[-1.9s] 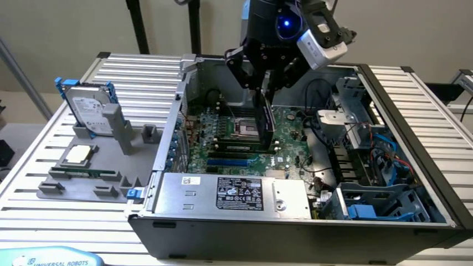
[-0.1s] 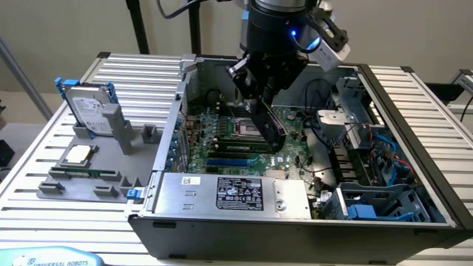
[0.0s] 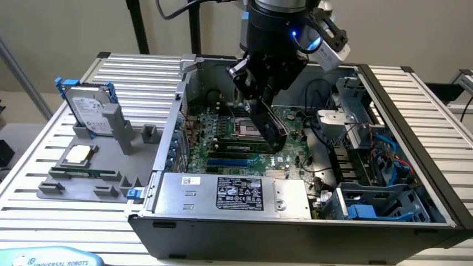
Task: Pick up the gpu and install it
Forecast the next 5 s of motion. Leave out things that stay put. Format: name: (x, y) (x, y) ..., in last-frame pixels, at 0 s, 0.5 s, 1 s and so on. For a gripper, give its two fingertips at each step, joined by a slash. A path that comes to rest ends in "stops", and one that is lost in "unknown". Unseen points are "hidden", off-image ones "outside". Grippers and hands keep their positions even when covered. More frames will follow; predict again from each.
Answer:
black graphics card: (261, 115) (260, 115) (260, 116) (259, 117) (259, 119) (259, 120) (258, 121) (258, 123) stops
black two-finger gripper: (259, 108)/(266, 106) (258, 110)/(265, 107) (257, 112)/(263, 108) (256, 113)/(262, 110) (255, 115)/(261, 111) (254, 116)/(260, 112) (254, 118)/(259, 113) (255, 120)/(259, 115) (255, 121)/(259, 116) (256, 123)/(260, 118) (258, 125)/(261, 120)

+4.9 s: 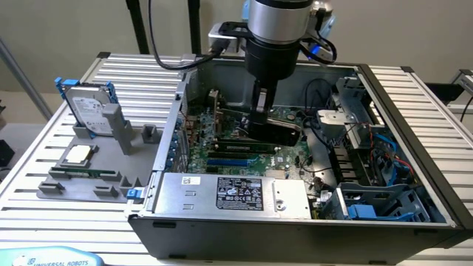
black graphics card: (257, 126) (255, 127) (251, 130) (244, 133) (240, 136) (238, 138) (234, 140) (229, 141) (227, 142) stops
black two-finger gripper: (258, 125)/(261, 120) (258, 127)/(260, 122) (254, 129)/(255, 124) (247, 132)/(248, 127) (243, 135)/(244, 130) (242, 137)/(243, 132) (238, 138)/(238, 133) (231, 140)/(232, 135) (229, 141)/(230, 136) stops

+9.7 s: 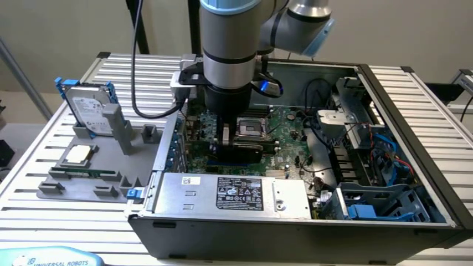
black two-finger gripper: (225, 151)/(226, 146) (225, 152)/(226, 147) (225, 152)/(226, 147) (225, 152)/(226, 147) (225, 153)/(225, 148) (224, 153)/(225, 147) (224, 154)/(225, 147) (224, 154)/(224, 146) (223, 155)/(224, 146) (223, 152)/(224, 142) (223, 145)/(224, 132)

